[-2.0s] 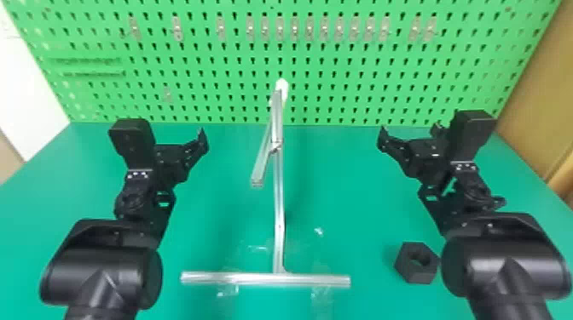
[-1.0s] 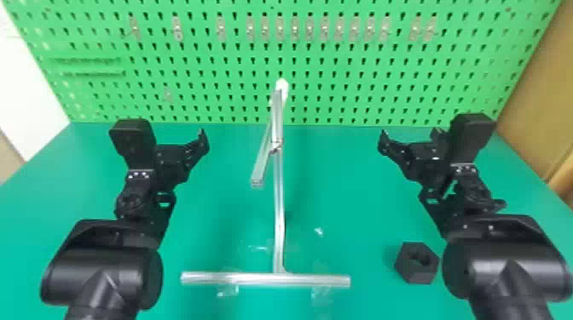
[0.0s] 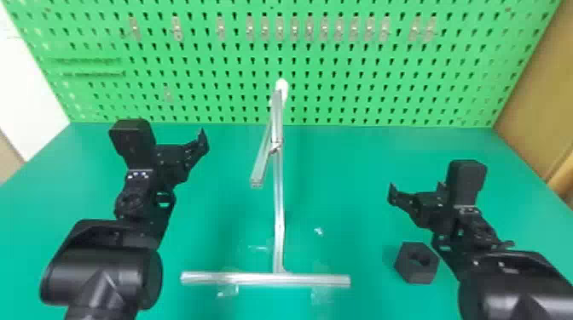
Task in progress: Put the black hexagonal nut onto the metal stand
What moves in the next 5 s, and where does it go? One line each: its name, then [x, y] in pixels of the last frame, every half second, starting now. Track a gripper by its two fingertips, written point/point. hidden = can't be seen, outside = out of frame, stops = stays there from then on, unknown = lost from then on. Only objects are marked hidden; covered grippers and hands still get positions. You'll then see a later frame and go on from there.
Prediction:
black hexagonal nut: [416, 263] [416, 263] [416, 263] [416, 263] [416, 264] [415, 265] [416, 264] [416, 263] [413, 244] [405, 201] [397, 157]
robot's right gripper: [392, 185]/[435, 184] [399, 210]/[442, 208] [409, 233]/[450, 233] [413, 247]/[454, 247] [413, 250]/[454, 250] [414, 256]/[454, 256] [416, 254]/[448, 254] [421, 256]/[433, 256] [423, 250]/[435, 250] [423, 203]/[435, 201] [405, 150]/[417, 147]

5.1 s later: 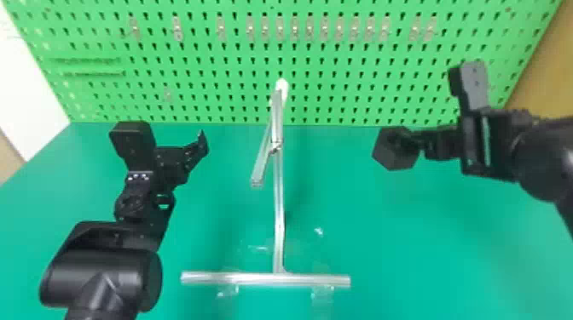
black hexagonal nut: [396, 148] [380, 100] [362, 67] [333, 59] [316, 63] [301, 65] [288, 62] [283, 72] [282, 79] [281, 83] [280, 88]
robot's right gripper: [401, 140]/[413, 138] [384, 89]/[395, 84] [365, 56]/[376, 51] [331, 47]/[342, 41] [312, 51]/[323, 44] [301, 54]/[311, 48] [288, 49]/[299, 43] [283, 61]/[294, 55] [283, 67]/[293, 61] [282, 71]/[293, 65] [280, 78]/[291, 71]

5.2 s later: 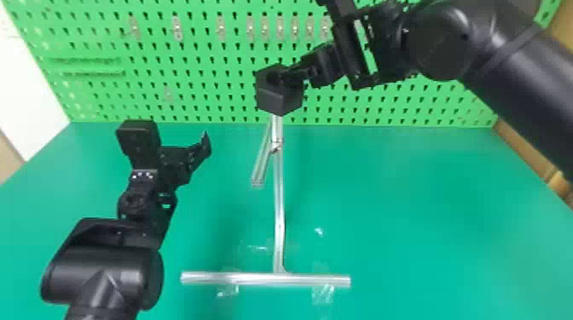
black hexagonal nut: [279, 89] [280, 92] [278, 131] stops
robot's left gripper: [158, 133]/[204, 134] [158, 133]/[204, 134] [157, 133]/[204, 134] [157, 133]/[204, 134] [153, 133]/[200, 134] [146, 132]/[193, 132] [145, 130]/[193, 130] [146, 128]/[194, 129] [151, 130]/[198, 130] stops
robot's right gripper: [280, 79]/[290, 73] [280, 82]/[290, 76] [276, 84]/[298, 72] [273, 88]/[309, 67] [278, 70]/[316, 58] [319, 67]/[357, 69] [364, 93]/[403, 99] [375, 114]/[421, 115] [379, 128]/[427, 128] [377, 134]/[423, 134] [374, 141]/[419, 142]

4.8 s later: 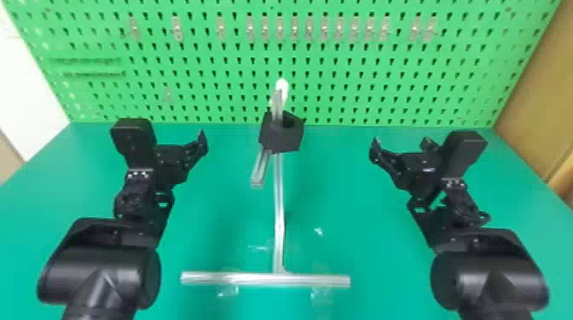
robot's right gripper: [375, 139]/[420, 139] [375, 142]/[419, 142] [376, 143]/[419, 144] [378, 143]/[421, 146] [374, 145]/[418, 145] [379, 144]/[423, 143] [386, 144]/[432, 144] [395, 136]/[441, 136] [398, 134]/[445, 135] [397, 137]/[444, 137] [395, 138]/[441, 138]

